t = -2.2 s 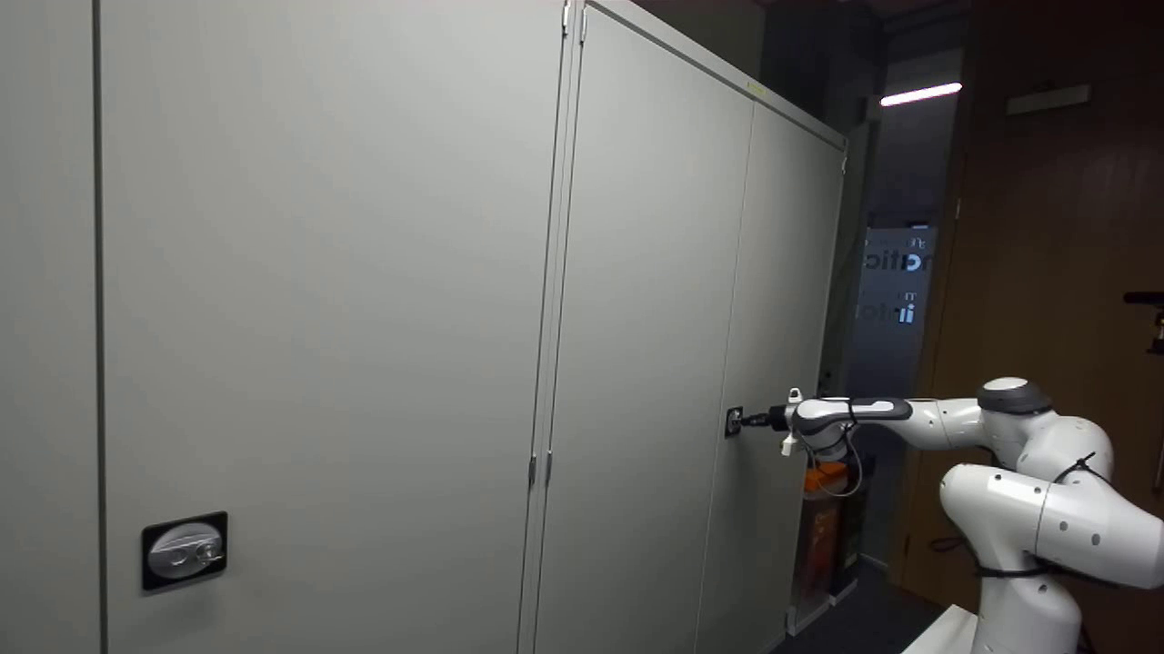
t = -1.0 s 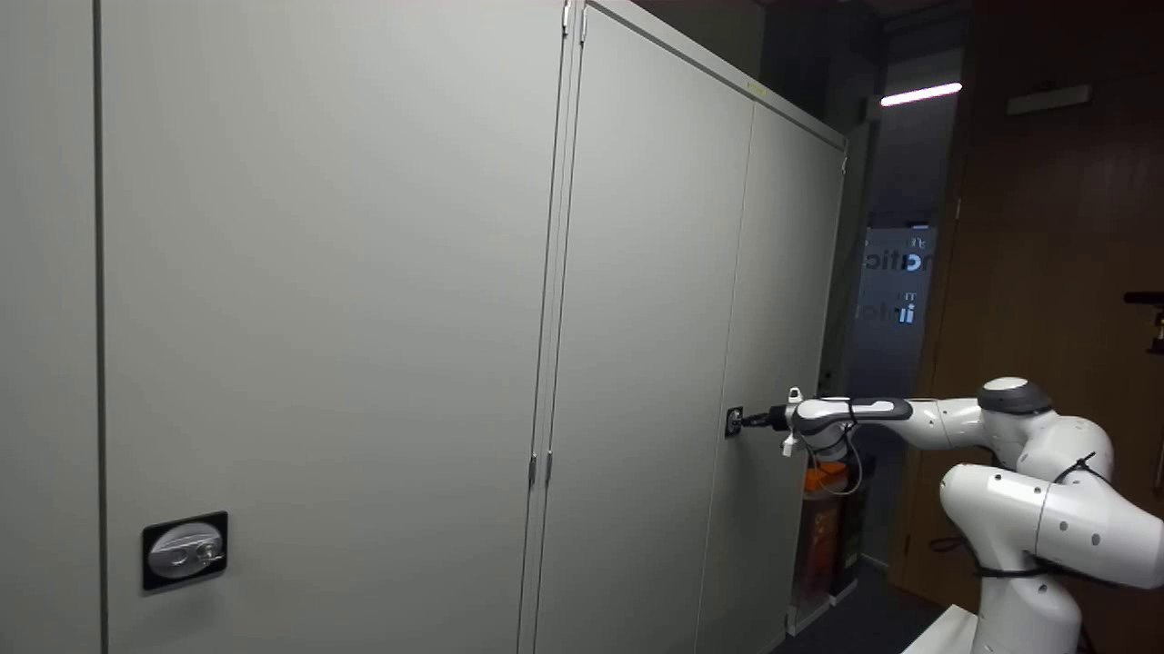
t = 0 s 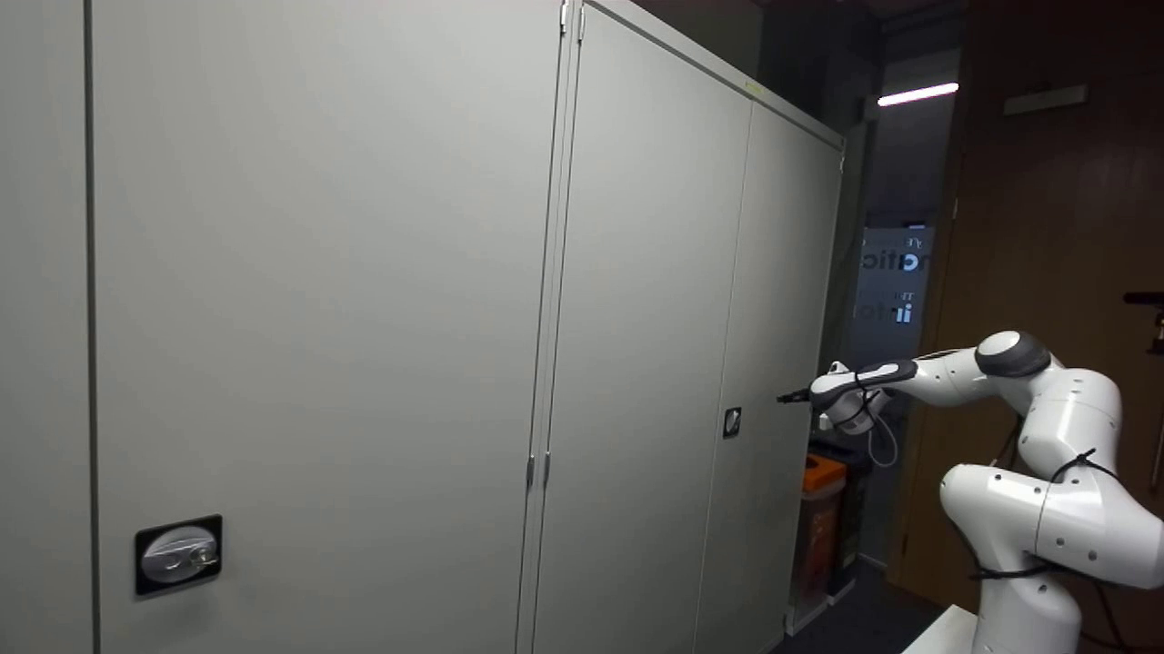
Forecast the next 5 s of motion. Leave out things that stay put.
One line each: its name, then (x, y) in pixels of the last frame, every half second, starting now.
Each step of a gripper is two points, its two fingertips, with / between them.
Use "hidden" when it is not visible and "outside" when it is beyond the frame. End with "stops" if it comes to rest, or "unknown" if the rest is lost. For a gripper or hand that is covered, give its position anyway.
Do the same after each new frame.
gripper: (797, 393)/(778, 399) (787, 414)/(769, 417) (798, 414)/(781, 417) (818, 406)/(802, 412) (837, 397)/(820, 405) stops

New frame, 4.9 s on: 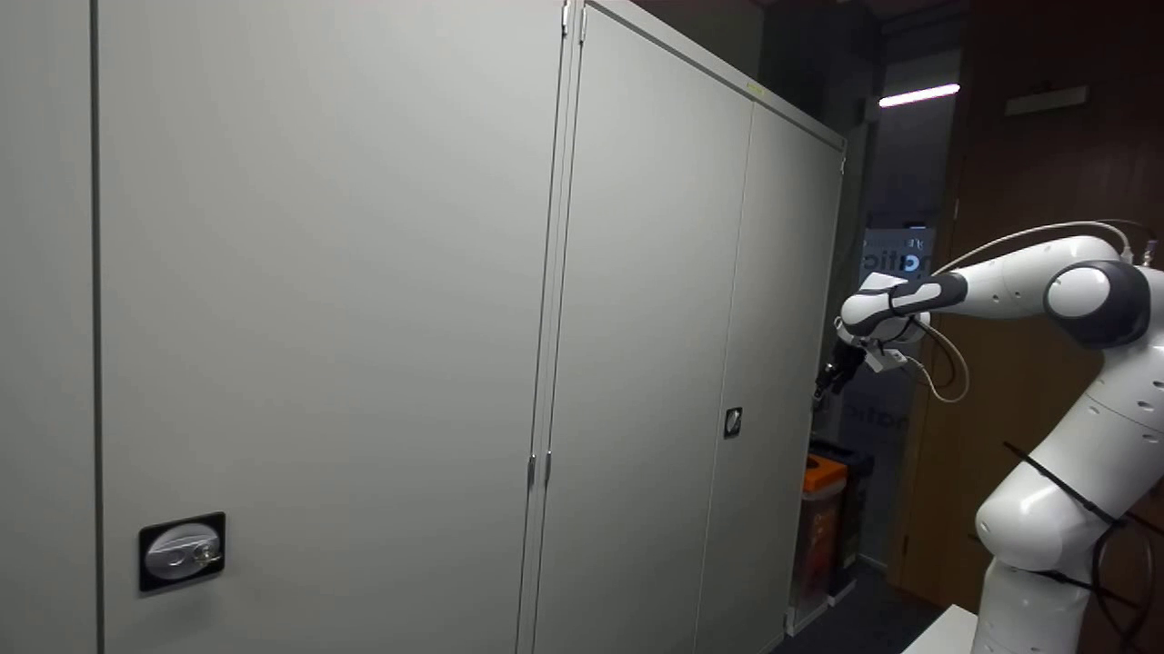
gripper: (833, 392)/(817, 397) (833, 394)/(816, 399) (834, 395)/(816, 400) (831, 395)/(810, 398) (814, 396)/(795, 397) (802, 400)/(783, 399) (792, 404)/(773, 403) (784, 414)/(766, 414) stops

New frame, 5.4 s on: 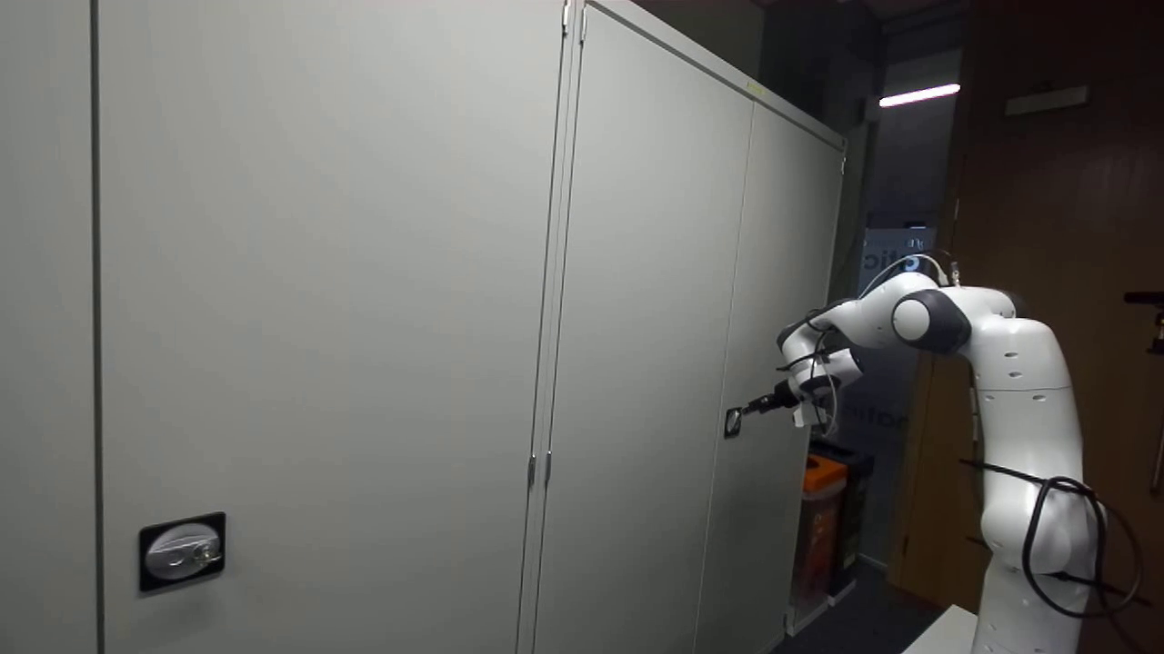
gripper: (759, 410)/(743, 413) (757, 416)/(742, 421) (748, 416)/(734, 422) (743, 418)/(730, 424) (741, 418)/(729, 425) (744, 417)/(732, 423) (743, 412)/(730, 418) (739, 413)/(727, 420) stops

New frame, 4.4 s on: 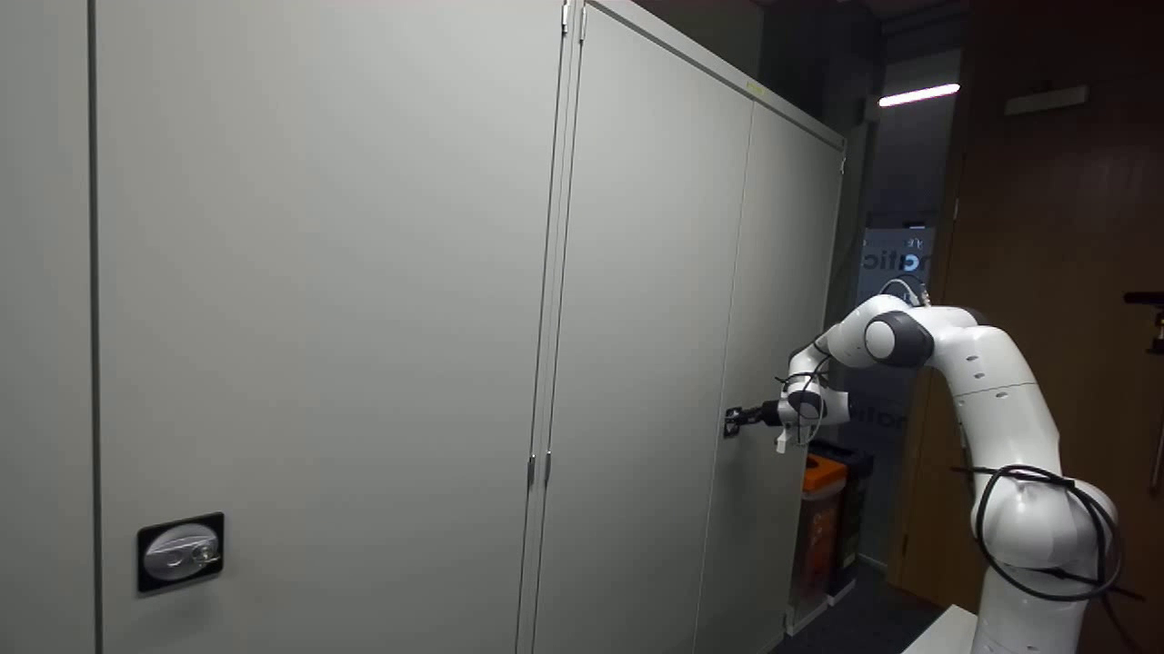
gripper: (737, 415)/(725, 422) (732, 412)/(720, 419) (731, 412)/(720, 419) (733, 412)/(721, 420) (737, 409)/(724, 417) (742, 410)/(729, 418) (758, 413)/(744, 424) (773, 436)/(764, 450) (799, 427)/(794, 441) (820, 381)/(815, 390) (819, 369)/(810, 374)

